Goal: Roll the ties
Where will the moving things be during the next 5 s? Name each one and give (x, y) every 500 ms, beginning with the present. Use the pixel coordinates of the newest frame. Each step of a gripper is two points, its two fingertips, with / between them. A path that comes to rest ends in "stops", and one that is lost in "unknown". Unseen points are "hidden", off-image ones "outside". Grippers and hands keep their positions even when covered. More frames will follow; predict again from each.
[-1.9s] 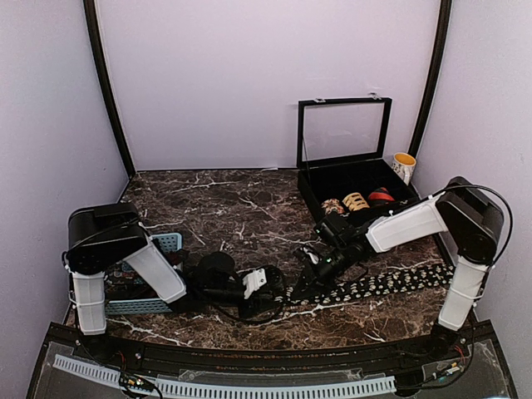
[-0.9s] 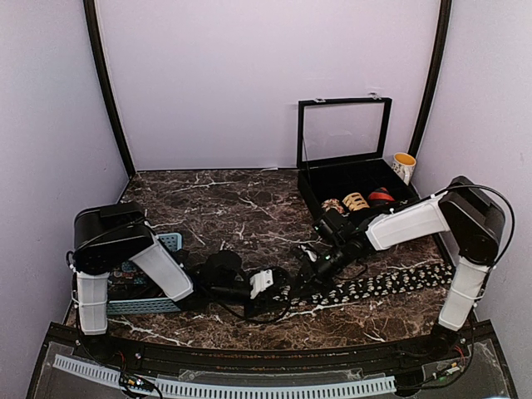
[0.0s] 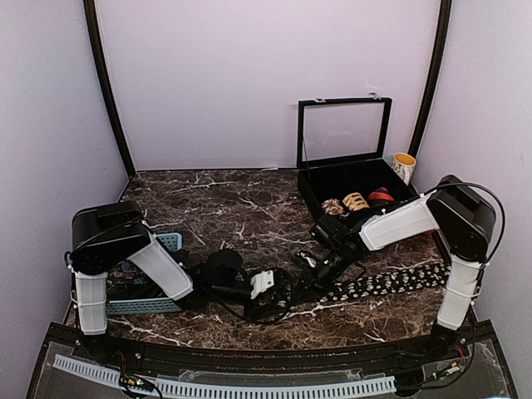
left gripper: (291, 288)/(289, 307) (291, 290)/(290, 302) (290, 291)/(288, 302) (282, 287)/(282, 308) (292, 284)/(291, 304) (298, 285)/(297, 300) (300, 287)/(298, 299) (300, 287)/(298, 299) (284, 281)/(284, 311) (286, 278)/(290, 308) (307, 282)/(305, 304)
right gripper: (291, 298)/(296, 303) (291, 291)/(297, 296) (290, 291)/(296, 296) (290, 293)/(295, 297) (292, 293)/(297, 298) (297, 293)/(302, 298) (302, 282)/(312, 290) (300, 284)/(308, 292) (298, 290)/(304, 295) (302, 294)/(307, 297) (302, 293)/(307, 297)

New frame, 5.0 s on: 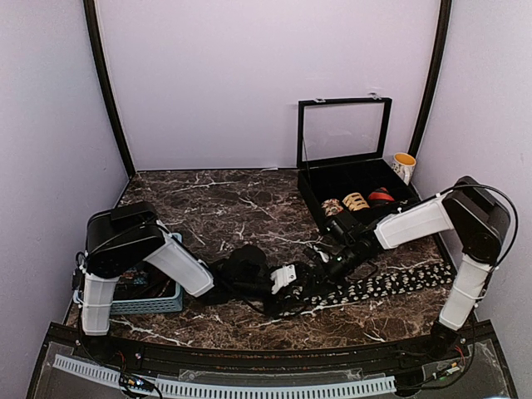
black floral tie: (381, 285) (374, 280) stops
left gripper: (308, 283)/(307, 303) (286, 284)/(286, 308) (281, 286)/(282, 310) (292, 287)/(292, 300) (293, 287)/(293, 299) (293, 287)/(293, 299) (294, 286)/(293, 298) (294, 286)/(293, 299) (291, 284)/(289, 305) (289, 282)/(288, 309) (298, 283)/(297, 300)
right gripper: (303, 293)/(308, 297) (293, 292)/(298, 296) (291, 292)/(296, 296) (296, 287)/(302, 293) (294, 287)/(300, 293) (292, 288)/(298, 294) (293, 282)/(300, 290) (291, 286)/(296, 292) (296, 288)/(301, 292) (302, 289)/(307, 293) (304, 287)/(310, 292)

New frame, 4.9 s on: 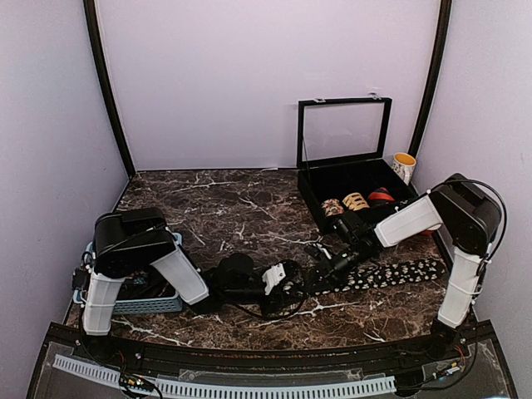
left gripper: (301, 281)/(300, 299) (291, 287)/(290, 301) (290, 286)/(289, 304) (292, 287)/(291, 303) (285, 285)/(284, 308) (281, 282)/(280, 310) (291, 277)/(292, 303) (303, 275)/(302, 299) (303, 279)/(302, 298) (304, 279)/(302, 298) (300, 278)/(297, 303)
right gripper: (303, 289)/(308, 293) (305, 282)/(313, 288) (306, 283)/(314, 289) (297, 283)/(309, 291) (294, 287)/(302, 293) (294, 290)/(299, 294) (295, 290)/(300, 294) (297, 289)/(302, 293) (304, 276)/(313, 284) (299, 281)/(307, 288) (300, 286)/(306, 292)

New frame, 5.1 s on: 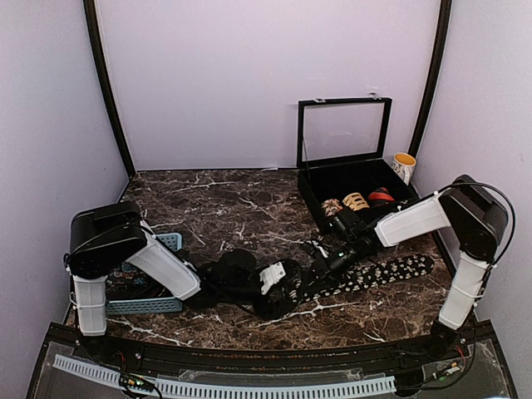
left gripper: (298, 277)/(295, 306) (285, 263)/(293, 298) (304, 277)/(303, 305) (310, 281)/(309, 296) (303, 285)/(302, 299) (301, 287)/(299, 300) (301, 286)/(299, 300) (301, 286)/(299, 301) (292, 283)/(291, 307) (297, 277)/(295, 304) (305, 273)/(303, 300)

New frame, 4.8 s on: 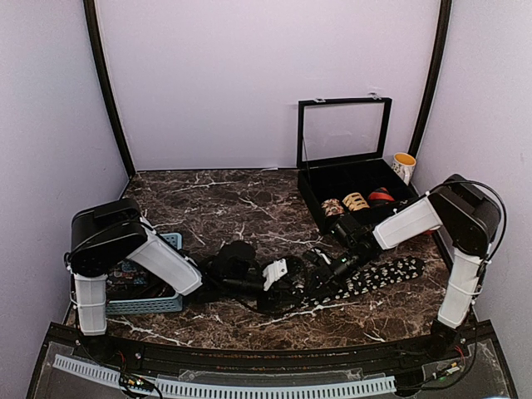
left gripper: (303, 273)/(301, 300) (308, 273)/(306, 300) (313, 274)/(311, 299) (316, 279)/(314, 297) (317, 281)/(315, 296) (317, 281)/(315, 296) (318, 281)/(316, 296) (317, 280)/(315, 297) (310, 279)/(307, 305) (303, 279)/(301, 308) (298, 279)/(297, 308)
right gripper: (304, 295)/(309, 298) (305, 295)/(310, 298) (306, 294)/(311, 298) (312, 282)/(319, 290) (313, 275)/(322, 285) (312, 278)/(321, 287) (313, 279)/(323, 289) (313, 282)/(321, 291) (313, 289)/(319, 293) (316, 289)/(322, 293) (320, 288)/(326, 293)

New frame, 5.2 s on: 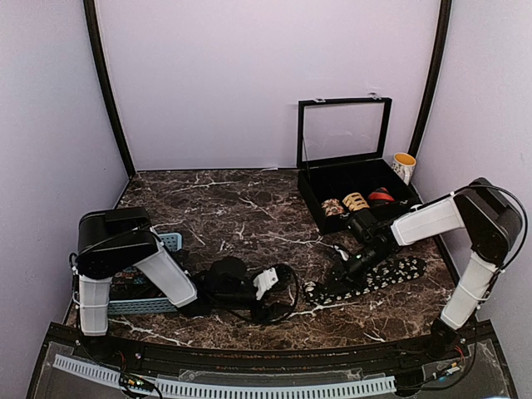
black floral tie: (364, 280) (354, 282) stops
left gripper: (290, 280)/(290, 310) (301, 279)/(300, 307) (305, 283)/(304, 303) (305, 284)/(304, 302) (305, 283)/(304, 302) (305, 283)/(304, 302) (296, 279)/(296, 310) (303, 279)/(303, 310) (312, 282)/(312, 305) stops
right gripper: (322, 288)/(328, 293) (310, 294)/(316, 297) (308, 286)/(318, 294) (306, 285)/(317, 294) (304, 285)/(313, 293) (303, 284)/(311, 293) (309, 290)/(315, 295) (312, 293)/(317, 297) (313, 289)/(321, 295) (316, 282)/(327, 293) (310, 283)/(320, 293)

